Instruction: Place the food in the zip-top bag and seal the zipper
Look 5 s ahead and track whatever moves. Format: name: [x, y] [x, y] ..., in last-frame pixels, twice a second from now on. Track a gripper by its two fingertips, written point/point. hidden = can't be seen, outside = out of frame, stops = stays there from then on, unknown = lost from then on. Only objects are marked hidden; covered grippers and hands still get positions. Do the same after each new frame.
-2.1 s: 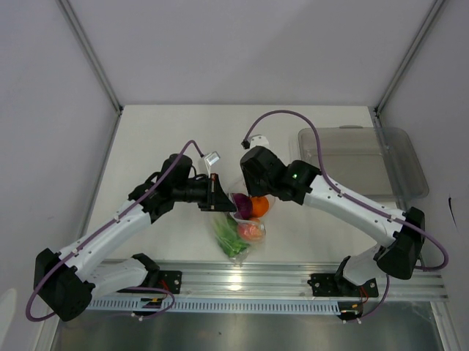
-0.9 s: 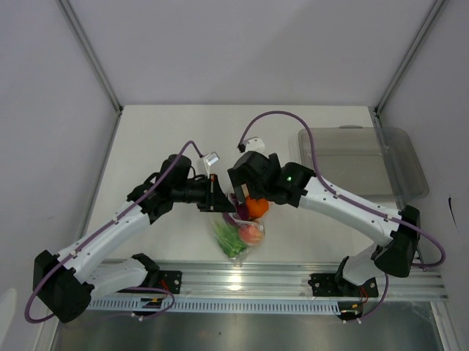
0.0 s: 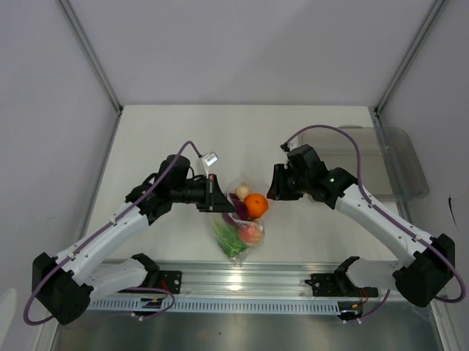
clear zip-top bag: [241, 219] [252, 200] [245, 218] [238, 205] [237, 210] [245, 212] [247, 208] [258, 225] [240, 226] [239, 222] [237, 218]
orange: [255, 205] [256, 190] [255, 212] [249, 202] [250, 208] [256, 209] [257, 205] [257, 214] [247, 214] [244, 210] [243, 204]
peach: [251, 233] [262, 217] [251, 236] [241, 228] [243, 231] [250, 232] [250, 229] [262, 238] [249, 238] [251, 232] [254, 225]
purple onion: [236, 213] [240, 203] [235, 220] [224, 211] [226, 215] [234, 216] [233, 212] [239, 228] [226, 226] [228, 227] [229, 222]
green lettuce: [231, 238] [255, 226] [239, 239] [224, 231] [231, 238] [238, 239] [240, 234] [263, 247] [234, 250] [236, 248] [237, 244]
cream garlic bulb: [243, 191] [243, 176] [241, 203] [228, 181] [235, 192] [239, 193] [234, 181] hidden [229, 200] [230, 197] [226, 194]
dark red apple: [235, 200] [233, 188] [239, 199] [233, 190] hidden [240, 204] [243, 192] [245, 205] hidden hidden hidden
robot's left gripper: [235, 209]/[235, 209] [234, 201]/[234, 201] [231, 223]/[231, 223] [232, 196]/[232, 196] [237, 196]/[237, 196] [235, 218]/[235, 218] [240, 200]/[240, 200] [250, 219]/[250, 219] [234, 208]/[234, 208] [236, 213]/[236, 213] [235, 206]/[235, 206]
robot's right gripper: [268, 196]/[275, 196] [261, 183]/[261, 183] [261, 211]/[261, 211] [260, 190]/[260, 190] [253, 192]/[253, 192] [261, 204]/[261, 204] [262, 196]/[262, 196] [252, 203]/[252, 203] [251, 203]/[251, 203] [242, 196]/[242, 196] [238, 188]/[256, 180]

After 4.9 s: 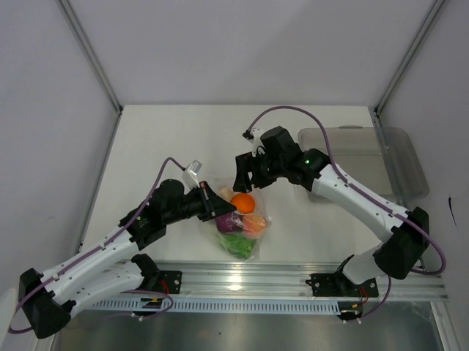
clear zip-top bag: [237, 219] [237, 217] [237, 217] [237, 215] [256, 214] [240, 244] [241, 249] [251, 250] [247, 247] [240, 242] [241, 246]
orange: [243, 204] [243, 203] [243, 203] [242, 200] [246, 194] [233, 223] [235, 227] stops
peach: [254, 225] [254, 225] [254, 224] [253, 222] [259, 212] [250, 240] [252, 245] [256, 246] [257, 243] [256, 238] [251, 242]
purple onion: [229, 222] [229, 222] [229, 222] [228, 221] [240, 220] [226, 249] [227, 254] [233, 254] [235, 253] [234, 251] [227, 251]
green lettuce: [237, 244] [237, 244] [237, 244] [238, 242] [271, 231] [253, 264] [255, 268] [262, 268] [263, 261] [260, 253] [254, 260]
dark red apple: hidden hidden hidden hidden [233, 208] [212, 244] [213, 249] [222, 247] [223, 248] [218, 248] [213, 247]
robot's left gripper: [235, 207]/[235, 207] [236, 206]/[236, 206] [235, 206]/[235, 206] [233, 207]/[233, 207] [211, 190]/[224, 197] [229, 184]/[237, 211] [250, 202]/[246, 231] [257, 215]/[251, 243] [253, 217]/[253, 237] [247, 226]/[247, 227] [247, 220]/[247, 238]
robot's right gripper: [234, 188]/[250, 182] [262, 212]/[275, 203] [257, 221]/[267, 214] [262, 212]/[262, 212] [251, 199]/[252, 198] [249, 226]/[249, 226] [251, 234]/[251, 233] [251, 234]/[251, 233] [252, 232]/[252, 231] [253, 230]/[253, 229] [248, 230]/[248, 229]

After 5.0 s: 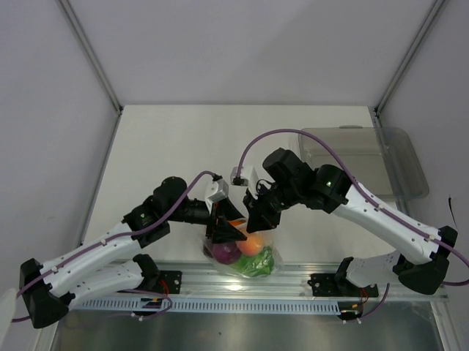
clear zip-top bag: [241, 246] [240, 237] [233, 239] [233, 242] stops
orange: [237, 229] [234, 220] [229, 224] [228, 227] [227, 227] stops
green lettuce: [254, 261] [257, 249] [253, 247] [254, 250] [254, 250] stops
robot's left gripper: [247, 221]/[247, 237] [247, 224]/[247, 224] [244, 224]/[244, 224] [245, 224]/[245, 224] [243, 225]/[243, 225] [241, 216]/[246, 230] [248, 210]/[252, 219] [252, 214]/[252, 214] [247, 216]/[247, 216] stops
robot's right gripper: [248, 229]/[248, 228] [249, 223]/[250, 220] [253, 224]/[261, 211] [246, 219]/[247, 216] [246, 221]/[246, 221] [246, 221]/[246, 221] [246, 224]/[246, 224] [246, 223]/[246, 223] [250, 217]/[250, 217] [245, 226]/[247, 222] [247, 229]/[248, 224]

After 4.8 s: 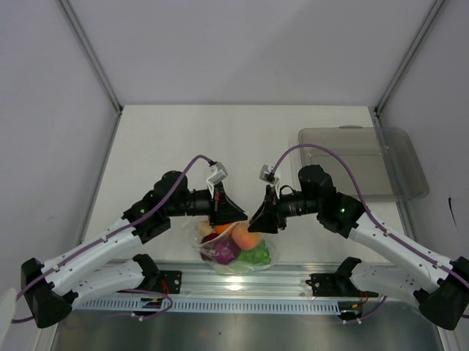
robot's left gripper: [247, 215]/[247, 215] [247, 217]/[247, 217] [247, 217]/[247, 217] [239, 221]/[239, 221] [243, 217]/[243, 217] [245, 218]/[245, 218] [242, 215]/[243, 218] [236, 211]/[243, 227] [233, 215]/[241, 230] [232, 222]/[232, 222] [231, 222]/[231, 222]
robot's right gripper: [248, 229]/[249, 224] [243, 229]/[244, 226] [242, 228]/[242, 228] [246, 220]/[246, 220] [243, 227]/[245, 215] [240, 232]/[242, 223] [237, 230]/[237, 230] [238, 230]/[238, 230] [238, 225]/[238, 225] [240, 226]/[240, 224] [240, 232]/[241, 225]

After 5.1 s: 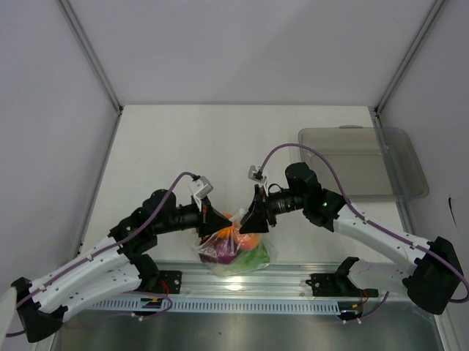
robot's left gripper: [231, 222]/[231, 222] [231, 221]/[231, 221] [231, 212]/[237, 221] [239, 209]/[244, 216] [242, 212]/[243, 212] [242, 212]/[242, 212] [238, 216]/[238, 216] [232, 223]/[232, 223] [238, 222]/[238, 222] stops
robot's right gripper: [239, 231]/[240, 223] [237, 225]/[237, 224] [237, 224]/[237, 224] [236, 223]/[236, 223] [236, 222]/[236, 222] [241, 218]/[241, 218] [246, 212]/[246, 212] [245, 213]/[247, 209] [245, 221]/[246, 214] [243, 227]/[243, 222] [241, 222]/[241, 222]

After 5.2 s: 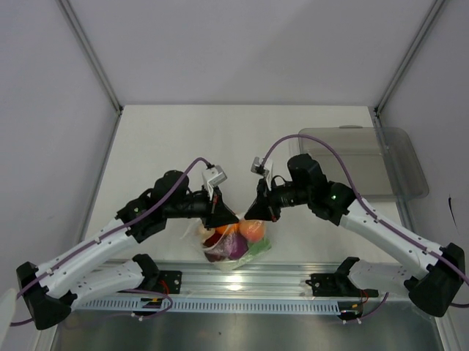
clear zip-top bag: [230, 241] [236, 232] [242, 224] [249, 227] [249, 234] [252, 237] [252, 239] [255, 239] stops
orange: [227, 224] [235, 214] [243, 205] [246, 207] [243, 212] [244, 214] stops
peach: [253, 229] [255, 227] [257, 225] [258, 228] [257, 233] [259, 235] [260, 237] stops
purple onion: [234, 246] [233, 235] [233, 226] [235, 229] [233, 237] [234, 239] [235, 242] stops
green lettuce: [254, 249] [250, 249] [249, 248] [263, 247] [263, 252] [264, 253] [266, 254] [268, 254] stops
cream garlic bulb: [206, 230] [216, 213] [225, 197] hidden hidden hidden hidden hidden hidden hidden hidden
dark red apple: [214, 246] [218, 229] [222, 214] [225, 221] [222, 229] [223, 232] [224, 235] [226, 235] stops
robot's left gripper: [238, 219]/[238, 219] [223, 219]/[224, 220] [220, 215]/[225, 222] [239, 193]/[247, 207] [243, 198]/[248, 214] [242, 210]/[244, 221] [239, 214]/[240, 220] [239, 215]/[241, 221] [239, 210]/[243, 226] [242, 213]/[244, 222] [243, 220]/[243, 220]
robot's right gripper: [245, 216]/[245, 216] [258, 203]/[258, 203] [257, 206]/[257, 206] [250, 212]/[250, 212] [250, 216]/[250, 216] [250, 219]/[250, 219] stops

